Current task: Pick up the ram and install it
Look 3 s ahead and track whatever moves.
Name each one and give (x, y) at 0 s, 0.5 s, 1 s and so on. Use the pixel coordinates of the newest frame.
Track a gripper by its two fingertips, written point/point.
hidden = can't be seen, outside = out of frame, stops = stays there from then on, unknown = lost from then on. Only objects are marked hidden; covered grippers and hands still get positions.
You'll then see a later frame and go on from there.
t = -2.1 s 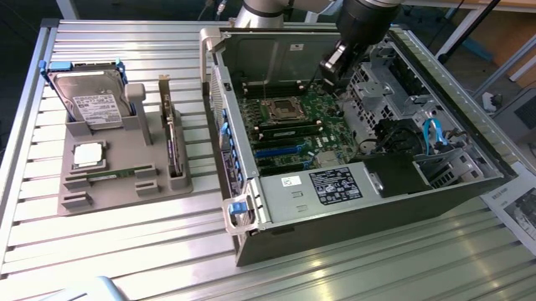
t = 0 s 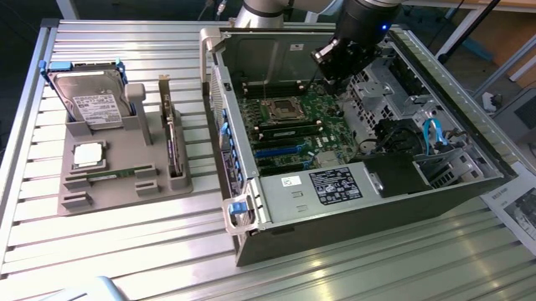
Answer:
black robot gripper: (330, 94)/(334, 92) (328, 94)/(332, 92) (326, 94)/(330, 92) (324, 94)/(328, 93) (321, 94)/(325, 93) (318, 94)/(322, 93) (314, 94)/(318, 93)

